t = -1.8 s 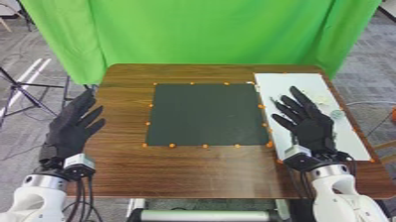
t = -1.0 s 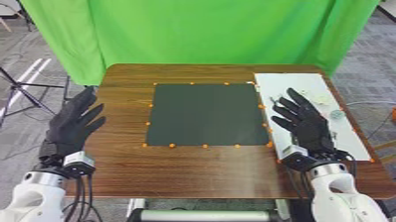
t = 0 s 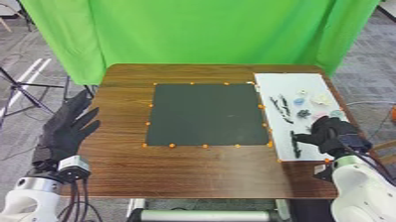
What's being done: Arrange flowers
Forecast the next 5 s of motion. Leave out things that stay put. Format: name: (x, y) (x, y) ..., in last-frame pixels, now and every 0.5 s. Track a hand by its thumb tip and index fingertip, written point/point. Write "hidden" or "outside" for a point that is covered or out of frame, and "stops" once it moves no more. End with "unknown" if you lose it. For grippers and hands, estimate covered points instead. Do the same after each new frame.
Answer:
single dark green leafy stem: (295, 144) (295, 144) (294, 144) (285, 143) (264, 142) hidden (263, 142) (262, 142) (262, 141) (257, 140) (244, 131)
left hand: (100, 122)/(98, 109) (99, 123)/(98, 109) (99, 123)/(98, 110) (95, 123)/(95, 109) (78, 122)/(77, 108) (75, 130)/(74, 115) (77, 132)/(76, 117) (78, 133)/(78, 119) (79, 134)/(79, 120) (79, 134)/(80, 120) (74, 133)/(74, 119)
right hand: (293, 137)/(311, 129) (291, 146)/(305, 137) (288, 153)/(298, 143) (282, 149)/(287, 140) (257, 131)/(263, 122) (239, 117)/(251, 105) (248, 135)/(262, 122) (254, 141)/(263, 129) (258, 143)/(260, 133) (252, 143)/(257, 133) (243, 137)/(246, 128)

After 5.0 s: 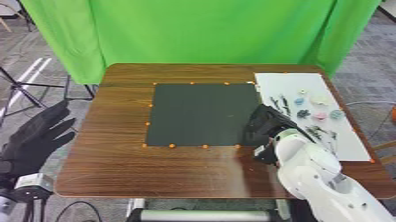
single dark green leafy stem: (244, 131) (199, 117) (183, 123) (173, 129) (173, 129) stops
left hand: (74, 133)/(74, 119) (63, 132)/(62, 116) (72, 130)/(72, 115) (80, 128)/(81, 113) (81, 126)/(82, 112) (82, 126)/(83, 111) (74, 129)/(74, 114) (73, 132)/(72, 117) (72, 133)/(71, 119) stops
right hand: (243, 137)/(246, 128) (199, 118)/(200, 110) (183, 125)/(185, 117) (171, 132)/(175, 123) (171, 132)/(176, 123) (171, 130)/(177, 121) (174, 122)/(185, 109) (266, 121)/(282, 110) (323, 131)/(343, 121) (327, 148)/(346, 138) (326, 149)/(337, 141)

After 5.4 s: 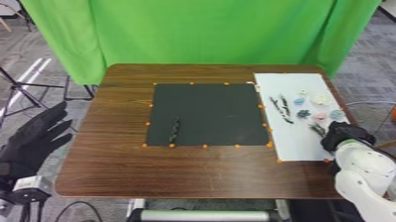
bushy light green sprig: (325, 135) (298, 123) (270, 110) (243, 98) (217, 119) (208, 126) (205, 128) stops
right hand: (323, 145)/(329, 137) (296, 133)/(301, 125) (269, 120)/(274, 112) (241, 108)/(247, 100) (216, 128)/(220, 118) (205, 136)/(208, 127) (202, 138)/(206, 128) (199, 134)/(207, 124) (201, 128)/(216, 118) (238, 118)/(258, 108) (275, 119)/(288, 110)

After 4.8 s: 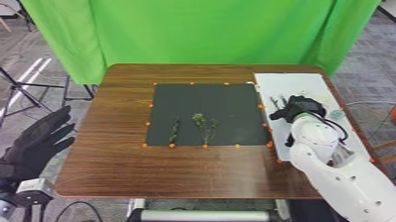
forked dark green stem: (282, 109) (282, 109) (284, 110) (282, 106) (257, 107) (241, 127) stops
right hand: (270, 117)/(286, 108) (283, 121)/(291, 113) (279, 120)/(286, 112) (273, 114)/(279, 106) (251, 115)/(256, 106) (238, 137)/(243, 128) (234, 142)/(239, 132) (234, 142)/(240, 131) (234, 141)/(241, 130) (237, 140)/(243, 128) (271, 117)/(282, 102)

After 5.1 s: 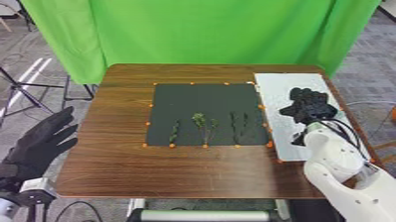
left hand: (77, 140)/(77, 126) (77, 140)/(78, 126) (77, 141)/(78, 126) (76, 141)/(77, 126) (66, 138)/(66, 123) (67, 132)/(67, 118) (70, 130)/(70, 116) (73, 129)/(74, 115) (71, 131)/(71, 117) (66, 137)/(66, 122) (65, 139)/(65, 124)
right hand: (280, 112)/(291, 96) (293, 121)/(301, 107) (297, 117)/(301, 107) (289, 109)/(293, 99) (222, 109)/(222, 96) (157, 120)/(151, 103) (147, 125)/(141, 109) (151, 128)/(146, 114) (151, 123)/(149, 102) (232, 103)/(237, 82) (301, 109)/(310, 92)

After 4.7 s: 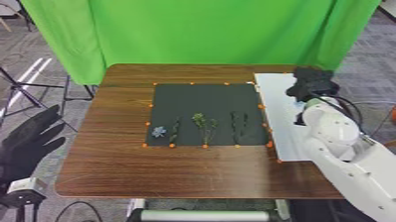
left hand: (65, 139)/(65, 124) (65, 139)/(65, 125) (66, 140)/(66, 125) (67, 140)/(66, 125) (68, 138)/(67, 123) (69, 136)/(68, 122) (69, 135)/(69, 120) (69, 132)/(69, 117) stops
right hand: (286, 93)/(295, 74) (311, 120)/(320, 104) (312, 121)/(319, 107) (313, 122)/(319, 110) (263, 117)/(266, 105) (213, 112)/(214, 99) (173, 108)/(172, 95) (173, 109)/(172, 95) (173, 109)/(172, 96) (172, 108)/(171, 93) (182, 99)/(181, 79)

